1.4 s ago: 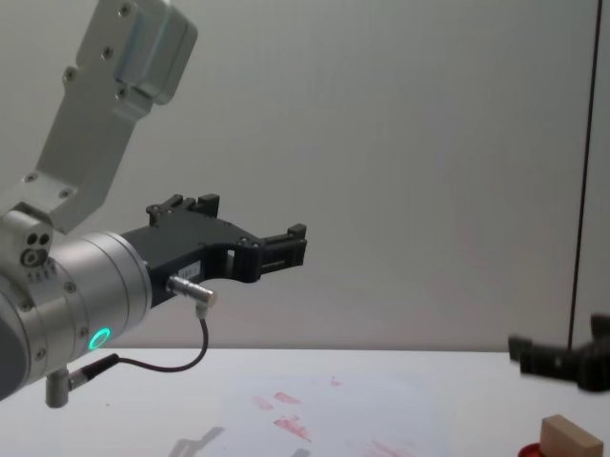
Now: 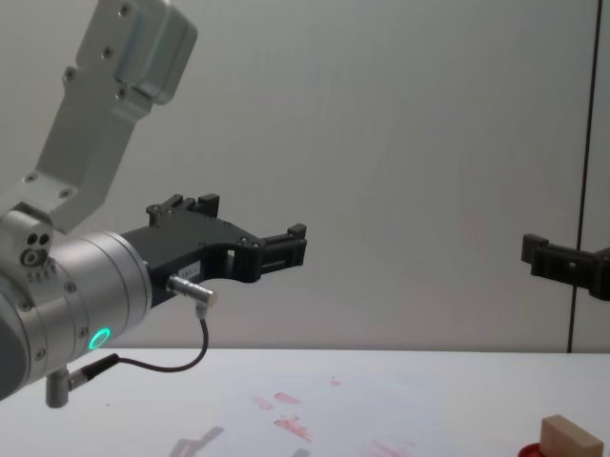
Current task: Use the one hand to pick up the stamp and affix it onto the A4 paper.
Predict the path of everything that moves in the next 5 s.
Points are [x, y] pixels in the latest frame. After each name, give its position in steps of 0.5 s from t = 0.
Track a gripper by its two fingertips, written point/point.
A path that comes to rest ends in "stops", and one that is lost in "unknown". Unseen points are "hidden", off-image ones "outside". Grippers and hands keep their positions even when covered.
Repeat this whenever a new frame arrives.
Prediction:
wooden stamp: [570, 443] [570, 443] [570, 443] [570, 443] [570, 443] [570, 443] [571, 442] [572, 442] [567, 437] [539, 401] [459, 332]
right gripper: [529, 248]/[608, 234] [529, 248]/[608, 234] [547, 277]/[608, 262] [550, 349]/[608, 330] [547, 405]/[608, 383] [533, 438]/[608, 415] [537, 451]/[599, 433] [551, 451]/[583, 441] [549, 445]/[575, 437] [521, 406]/[547, 399] [441, 334]/[465, 329]

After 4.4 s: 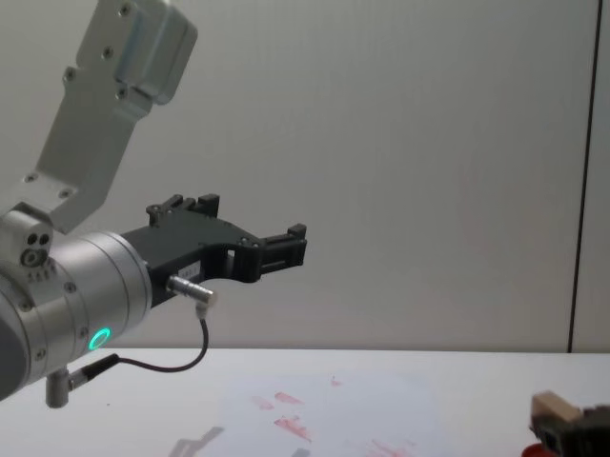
wooden stamp: [557, 420] [470, 328] [415, 351] [372, 377] [375, 409] [384, 413] [382, 373] [418, 305] [501, 308] [552, 349] [576, 386]
white A4 paper with red marks: [335, 419] [335, 419] [335, 419] [335, 419] [336, 419] [346, 421] stops
right gripper: [539, 426]/[564, 418] [452, 329]/[476, 324] [400, 354]/[423, 348] [358, 382]/[380, 375] [360, 415]/[383, 407] [369, 419]/[393, 412] [366, 377]/[390, 370] [402, 305]/[426, 300] [483, 306]/[508, 302] [534, 351]/[560, 346] [559, 392]/[584, 386]

